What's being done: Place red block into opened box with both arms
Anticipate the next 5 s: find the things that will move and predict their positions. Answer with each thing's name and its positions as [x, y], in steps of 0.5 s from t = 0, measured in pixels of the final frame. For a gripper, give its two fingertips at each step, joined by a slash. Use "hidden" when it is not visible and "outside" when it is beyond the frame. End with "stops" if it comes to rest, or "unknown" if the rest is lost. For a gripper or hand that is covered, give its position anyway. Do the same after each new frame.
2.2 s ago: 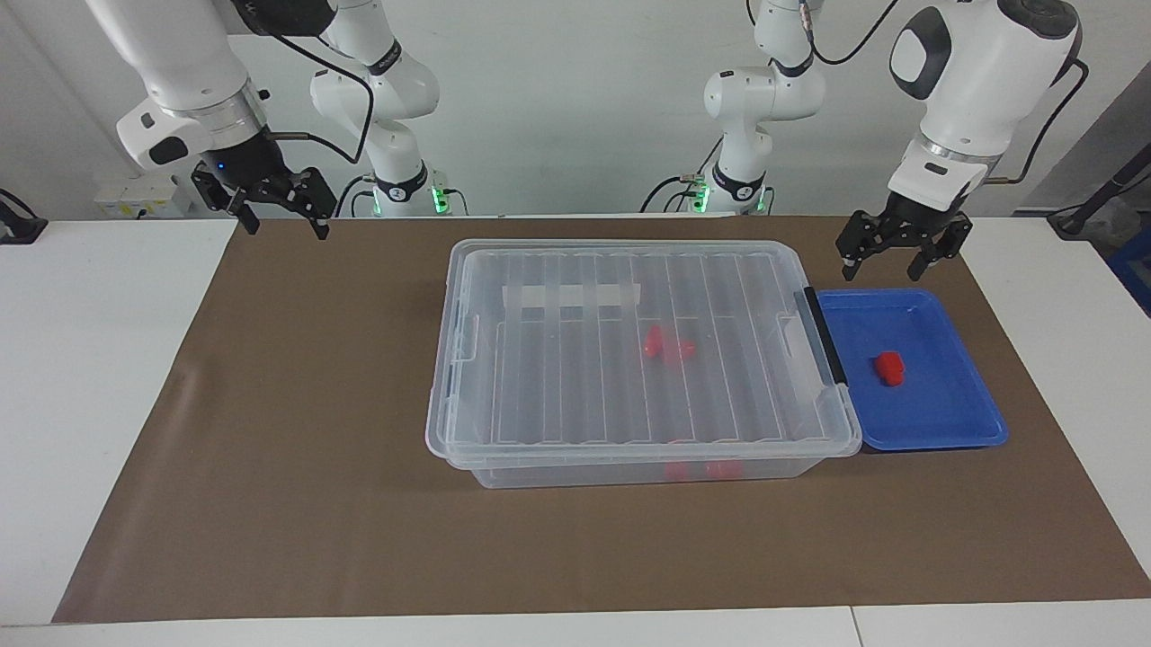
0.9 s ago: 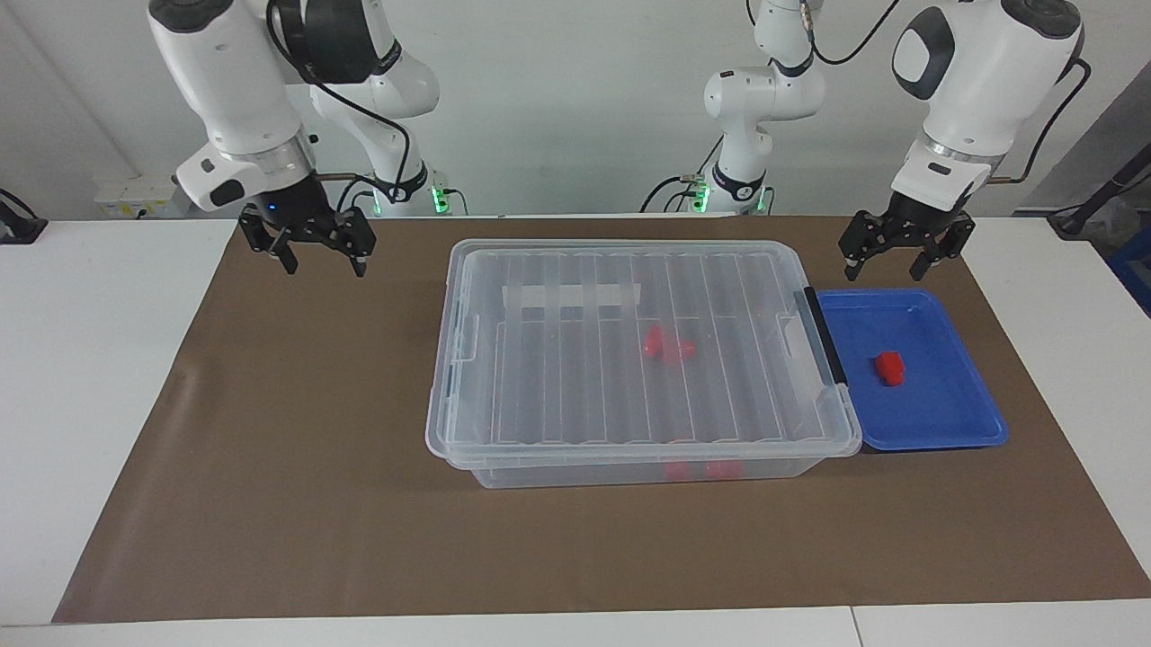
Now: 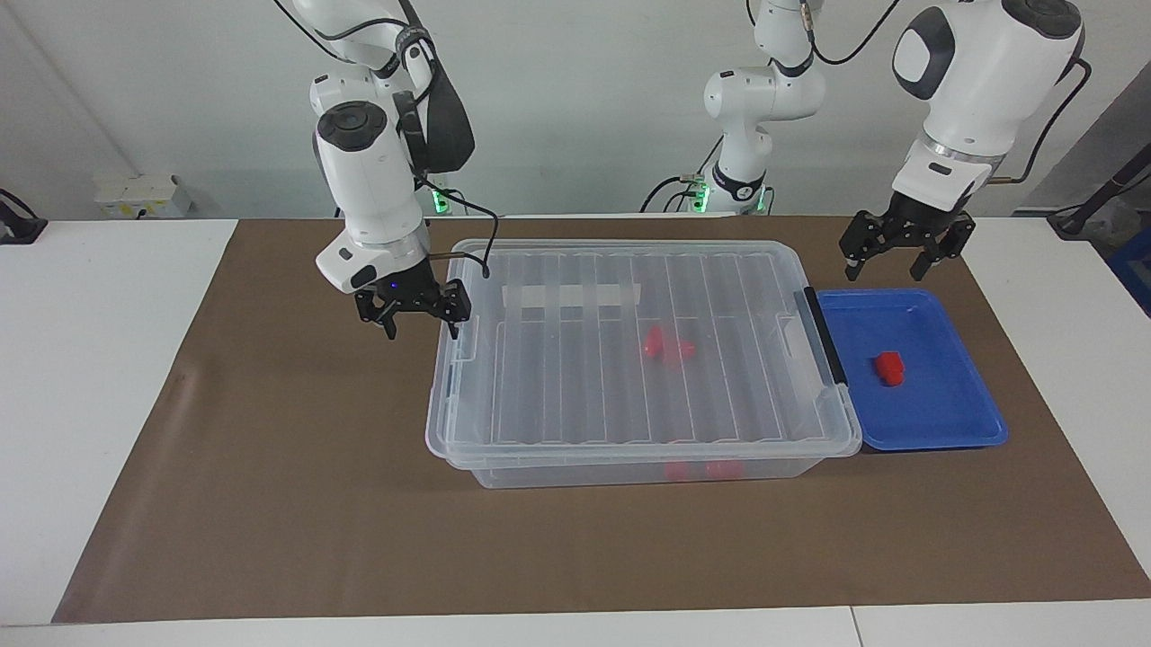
clear plastic lid: [635, 350] [635, 350] [630, 350] [600, 350] [544, 350] [513, 350] [490, 350] stops
robot's left gripper: [855, 275]/[916, 275] [855, 275]/[916, 275] [856, 275]/[916, 275] [856, 275]/[916, 275] [856, 275]/[916, 275] [856, 275]/[917, 275] [911, 280]/[972, 279] [918, 345]/[973, 342] [888, 368]/[933, 360] [879, 375]/[922, 368] [871, 372]/[915, 367]
robot's right gripper: [395, 336]/[452, 336] [398, 347]/[455, 347] [388, 349]/[445, 350] [349, 356]/[407, 356] [305, 359]/[364, 358] [267, 357]/[326, 354] [250, 358]/[309, 352] [249, 356]/[308, 351] [243, 332]/[305, 326] [241, 275]/[305, 274] [235, 238]/[302, 239]

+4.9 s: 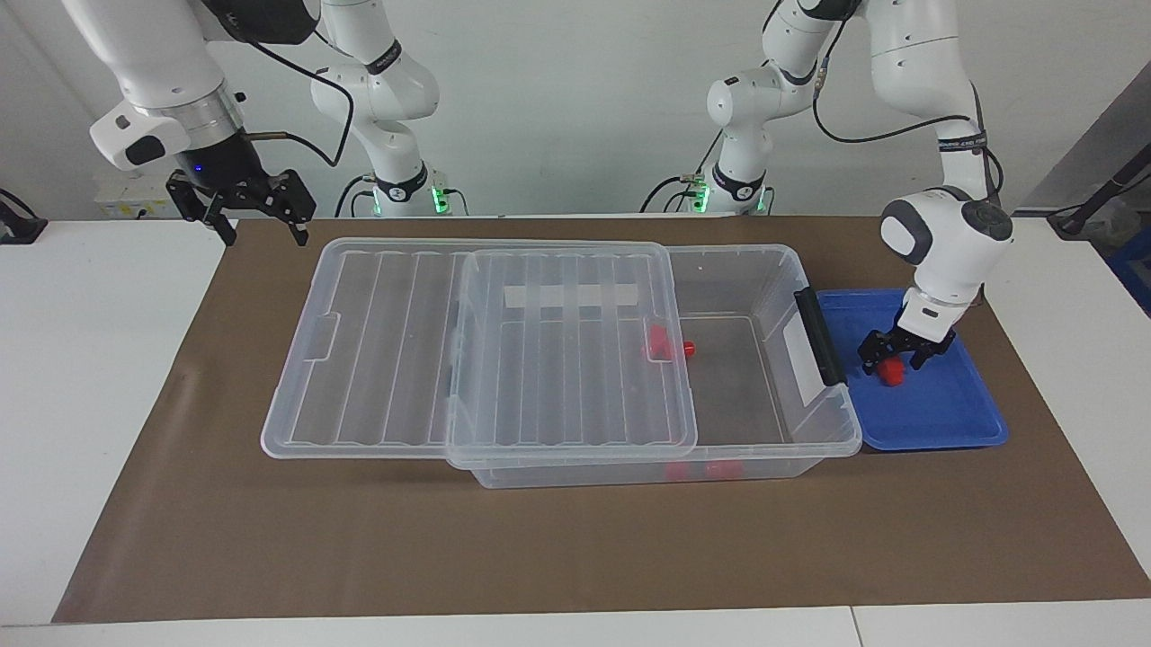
red block: [888, 367] [892, 368] [914, 355] [946, 306] [846, 316] [786, 345] [750, 374] [741, 393] stops
robot's left gripper: [872, 373]/[917, 367] [873, 373]/[903, 369] [902, 355]/[919, 354] [905, 302]/[924, 298] [807, 325]/[823, 317] [736, 364]/[751, 358] [740, 378]/[757, 373] [728, 400]/[745, 396] [729, 402]/[747, 399] [722, 404]/[754, 399] [717, 400]/[764, 392]
robot's right gripper: [233, 242]/[300, 243] [256, 235]/[322, 238] stops

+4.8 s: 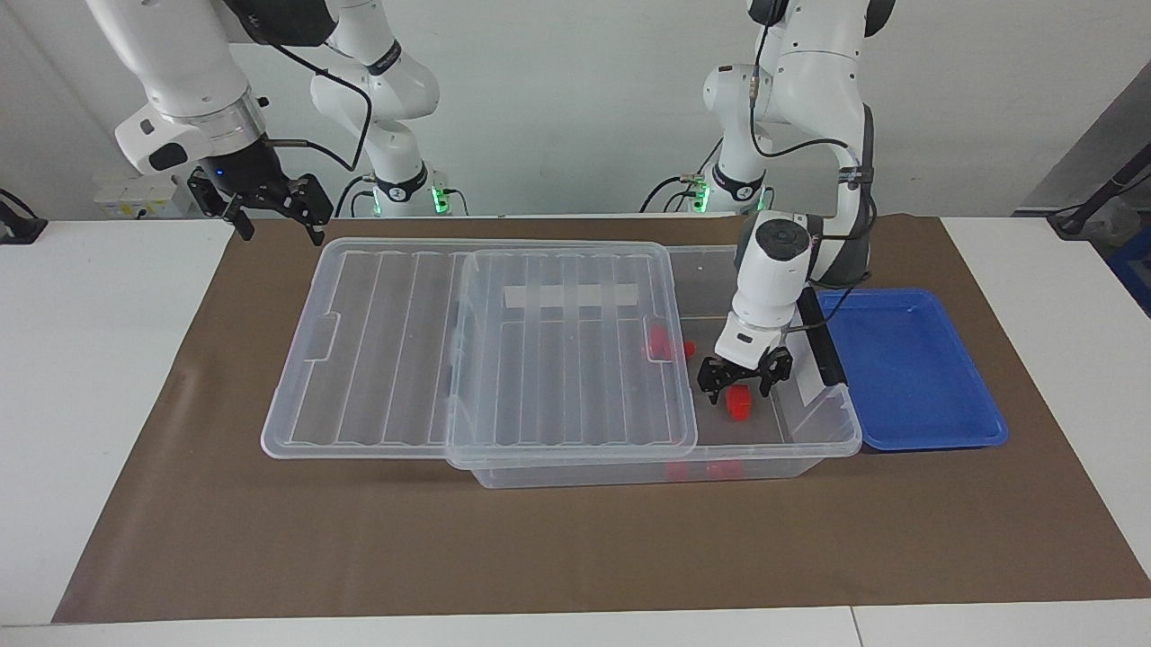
clear plastic lid: [487, 350] [487, 350] [487, 350] [487, 350] [489, 350] [493, 350] [505, 350] [536, 350] [584, 350] [617, 350] [635, 350]
robot's left gripper: [716, 402]/[763, 395] [727, 381]/[775, 372] [744, 339]/[794, 326] [818, 259]/[871, 242] [884, 244]/[937, 225] [858, 217]/[908, 202] [864, 228]/[920, 217] [870, 239]/[926, 229] stops
robot's right gripper: [251, 235]/[317, 241] [256, 242]/[309, 246] [265, 272]/[273, 273] [262, 313]/[262, 313] [262, 357]/[262, 357] [272, 370]/[273, 370] [302, 370]/[303, 370] [345, 368]/[346, 368] [389, 359]/[389, 359] [419, 350]/[419, 350] [435, 346]/[436, 346]

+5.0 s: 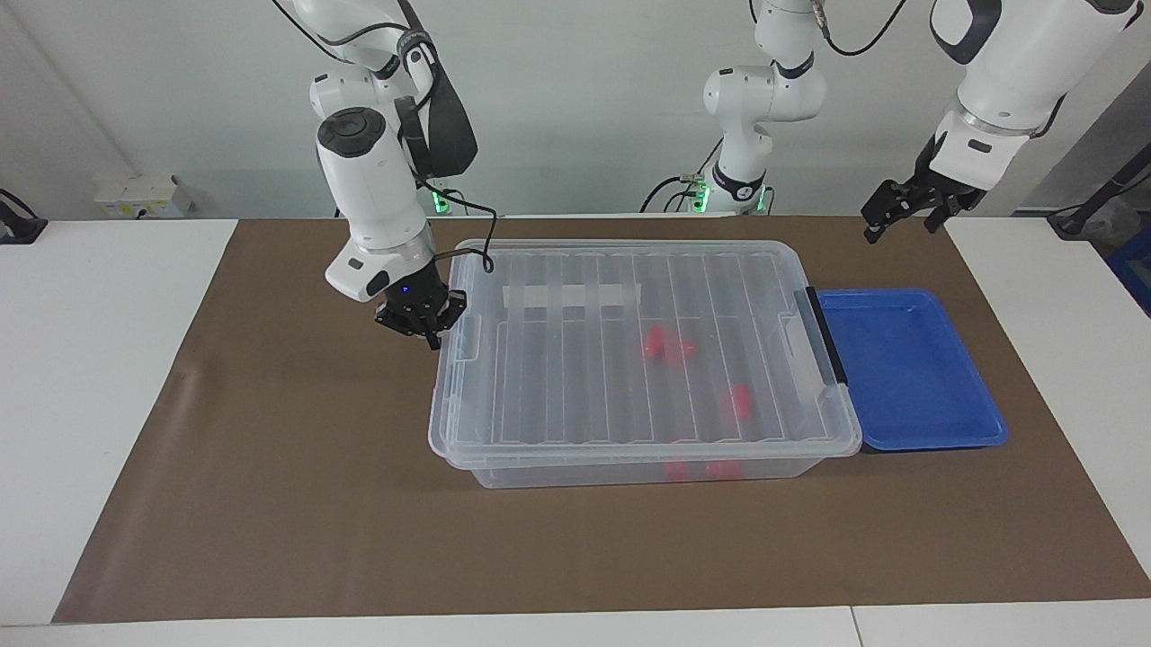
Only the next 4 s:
robot's right gripper: [435, 346]/[435, 346] [437, 346]/[437, 345] [413, 343]/[413, 343] [340, 325]/[350, 325] [266, 295]/[319, 300] [227, 256]/[290, 263] [233, 230]/[298, 236] stops

